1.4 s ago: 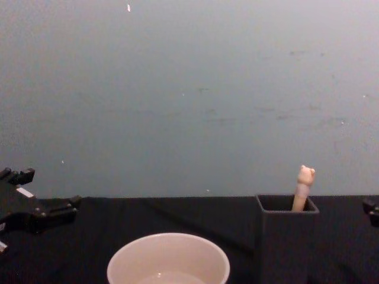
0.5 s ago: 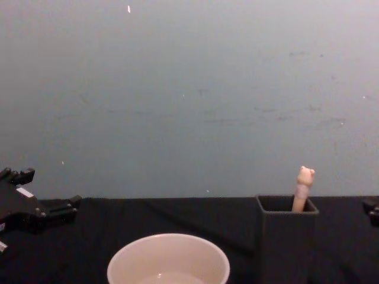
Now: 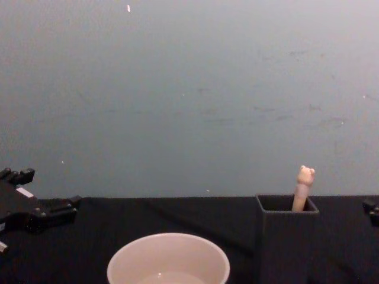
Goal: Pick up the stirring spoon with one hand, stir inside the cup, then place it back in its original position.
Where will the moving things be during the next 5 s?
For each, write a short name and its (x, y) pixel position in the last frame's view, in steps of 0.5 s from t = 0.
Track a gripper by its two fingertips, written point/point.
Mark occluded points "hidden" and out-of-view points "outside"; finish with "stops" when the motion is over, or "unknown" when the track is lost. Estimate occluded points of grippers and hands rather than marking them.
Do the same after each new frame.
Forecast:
spoon with bear-shaped handle: (294, 221) (294, 221) (294, 221) (294, 221) (294, 221) (294, 221) (294, 221) (295, 221) (299, 221) (299, 210) (296, 172)
robot's right gripper: (370, 206)/outside (370, 206)/outside (365, 191)/outside (334, 180)/(373, 170) (293, 187)/(332, 180) (279, 186)/(317, 178) (281, 185)/(318, 178) (290, 183)/(309, 180) (297, 183)/(306, 181) (297, 172)/(306, 171) (297, 126)/(305, 124)

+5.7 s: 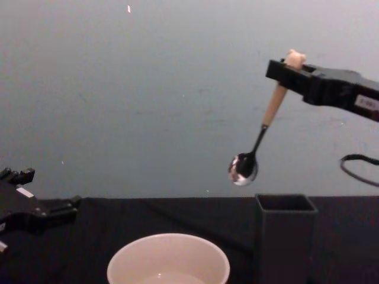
spoon with bear-shaped handle: (268, 119) (229, 159) (191, 200) (179, 222) (177, 231) (187, 234) (187, 238) (167, 233) (176, 225) (193, 229) (184, 251)
robot's right gripper: (271, 70)/(280, 69) (218, 97)/(226, 94) (184, 153)/(192, 147) (167, 181)/(175, 173) (161, 193)/(169, 184) (178, 188)/(185, 180) (175, 207)/(182, 197) (148, 195)/(156, 186) (166, 180)/(174, 173) (180, 184)/(188, 177) (175, 202)/(184, 193)

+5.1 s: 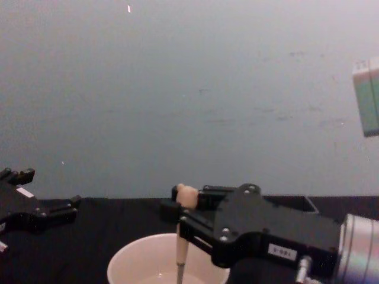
spoon with bear-shaped handle: (181, 256) (168, 229) (185, 225) (194, 233) (185, 260) (162, 244) (174, 231) (190, 233) (199, 241) (178, 251) (162, 231)
robot's right gripper: (167, 207)/(176, 197) (155, 182)/(164, 175) (172, 179)/(180, 172) (185, 185)/(194, 178) (174, 211)/(183, 202) (145, 196)/(154, 188) (162, 183)/(172, 176) (171, 183)/(180, 176) (190, 194)/(199, 187) (159, 203)/(168, 195) (149, 184)/(159, 177)

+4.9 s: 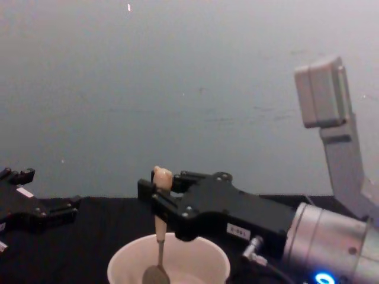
spoon with bear-shaped handle: (160, 234) (171, 216) (181, 198) (192, 180) (237, 121) (278, 118) (299, 145) (289, 178) (283, 204) (288, 215) (289, 217)
robot's right gripper: (145, 187)/(155, 180) (166, 183)/(175, 176) (168, 180)/(178, 174) (178, 134)/(187, 127) (226, 56)/(236, 51) (287, 61)/(296, 57) (287, 93)/(296, 91) (276, 132)/(285, 130) (274, 163)/(282, 161) (280, 173)/(289, 171) (281, 174)/(290, 172)

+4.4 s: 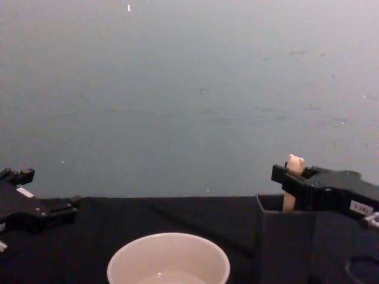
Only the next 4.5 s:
spoon with bear-shaped handle: (287, 214) (289, 217) (290, 220) (293, 221) stops
robot's right gripper: (279, 173)/(288, 171) (281, 174)/(290, 172) (274, 175)/(294, 170) (265, 176)/(303, 167) (277, 130)/(318, 124) (332, 164)/(378, 156) (322, 222)/(367, 210) (323, 219)/(368, 207) stops

